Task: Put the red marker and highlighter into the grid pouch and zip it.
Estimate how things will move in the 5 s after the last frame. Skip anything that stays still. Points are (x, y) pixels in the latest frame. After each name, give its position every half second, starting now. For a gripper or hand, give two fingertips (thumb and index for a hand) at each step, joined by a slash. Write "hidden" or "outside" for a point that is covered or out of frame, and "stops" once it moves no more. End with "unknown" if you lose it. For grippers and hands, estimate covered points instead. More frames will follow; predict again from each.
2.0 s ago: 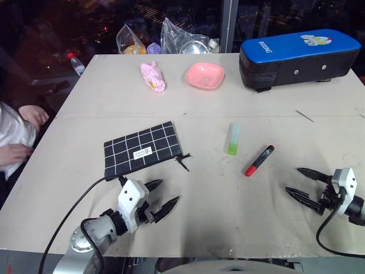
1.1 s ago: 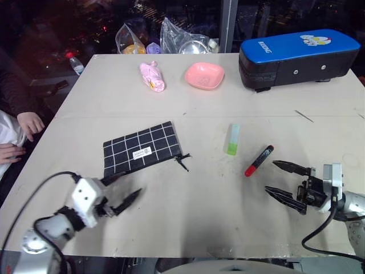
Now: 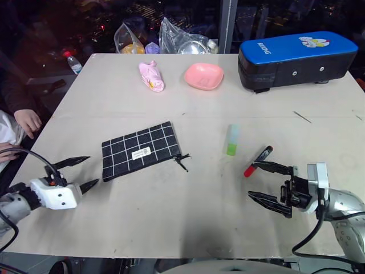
black grid pouch: (142, 150) (146, 150) (155, 148) (155, 147) (152, 143) (177, 114) (186, 115) (192, 118) (198, 120) (198, 120) (197, 123)
left gripper: (91, 156)/(99, 179) (117, 148)/(122, 173) (142, 150)/(140, 170) (152, 155)/(148, 162) (151, 152)/(150, 155) (168, 116)/(170, 119) (176, 117)/(178, 120) (181, 119)/(182, 122) (183, 126)/(185, 130) (182, 125)/(184, 129) (180, 121)/(182, 124)
right gripper: (253, 163)/(248, 192) (252, 162)/(248, 191) (253, 161)/(247, 190) (253, 159)/(247, 188) (254, 158)/(246, 186) (240, 107)/(223, 127) (234, 102)/(222, 115) (229, 104)/(223, 111) (225, 112)/(222, 116) (226, 116)/(223, 120) (221, 120)/(219, 124)
hand on the left: (10, 144)/(22, 147) (12, 145)/(25, 149) (10, 143)/(21, 147) (7, 132)/(17, 136) (13, 140)/(25, 141) (7, 147)/(15, 148) (7, 147)/(15, 149) (7, 146)/(15, 148) (8, 146)/(16, 147) stops
hand on the right: (33, 138)/(37, 131) (33, 137)/(38, 130) (28, 138)/(32, 133) (11, 135)/(18, 137) (10, 123)/(23, 139) (6, 137)/(9, 151) (5, 137)/(9, 150) (6, 137)/(10, 149) (7, 136)/(11, 147) stops

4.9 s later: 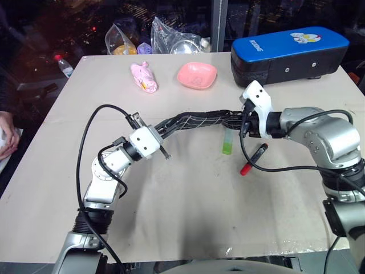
black grid pouch: (197, 122) (197, 127) (197, 132) (201, 130) (196, 114) (197, 108) (201, 118) (198, 118) (191, 115) stops
left gripper: (180, 120)/(181, 123) (184, 124)/(185, 127) (187, 128)/(189, 131) (187, 124)/(189, 128) (180, 114)/(182, 118) (179, 112)/(181, 115) (185, 118)/(187, 121) (187, 120)/(189, 124) (174, 118)/(176, 121) (176, 118)/(178, 121) (176, 121)/(177, 124)
right gripper: (225, 119)/(222, 123) (208, 125)/(206, 129) (192, 132)/(190, 136) (195, 123)/(194, 130) (220, 115)/(214, 133) (229, 101)/(225, 111) (211, 113)/(209, 117) (206, 106)/(204, 126) (232, 91)/(218, 118) (236, 135)/(218, 148) (232, 140)/(226, 143)

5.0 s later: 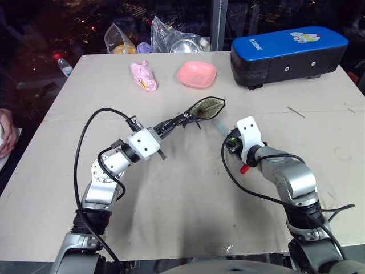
black grid pouch: (192, 115) (192, 114) (196, 118) (198, 121) (202, 120) (207, 119) (208, 119) (205, 118) (211, 119) (209, 114) (210, 119)
green highlighter: (226, 133) (258, 96) (229, 109) (207, 118) (212, 118) (216, 118) (217, 118) (215, 118) (220, 119) hidden hidden
red-capped black marker: (254, 159) (254, 159) (254, 159) (254, 159) (254, 159) (254, 159) (253, 155) (248, 137) (238, 113) hidden hidden
left gripper: (176, 121)/(177, 124) (177, 120)/(179, 123) (185, 122)/(186, 125) (189, 122)/(191, 125) (190, 122)/(192, 125) (190, 122)/(192, 126) (190, 122)/(192, 126) (188, 124)/(190, 127) (192, 123)/(193, 127) stops
right gripper: (232, 140)/(226, 143) (267, 96)/(262, 108) (240, 104)/(239, 116) (218, 111)/(221, 126) (238, 123)/(241, 144) (258, 136)/(260, 162) (258, 139)/(263, 160) (262, 133)/(263, 143) (252, 107)/(253, 114) (221, 109)/(222, 115) (212, 113)/(213, 119)

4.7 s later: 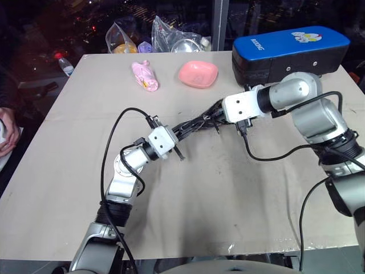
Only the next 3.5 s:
black grid pouch: (209, 118) (211, 119) (212, 120) (212, 120) (212, 122) (215, 123) (214, 130) (213, 145)
left gripper: (193, 123)/(195, 127) (194, 123)/(196, 127) (194, 123)/(196, 127) (194, 123)/(196, 127) (194, 123)/(196, 127) (193, 122)/(197, 130) (176, 120)/(189, 144) (155, 162)/(171, 179)
right gripper: (213, 113)/(214, 119) (211, 114)/(212, 119) (210, 115)/(209, 119) (210, 115)/(210, 118) (237, 103)/(237, 107) (258, 99)/(256, 104) (263, 109)/(256, 120) (282, 143)/(277, 153)

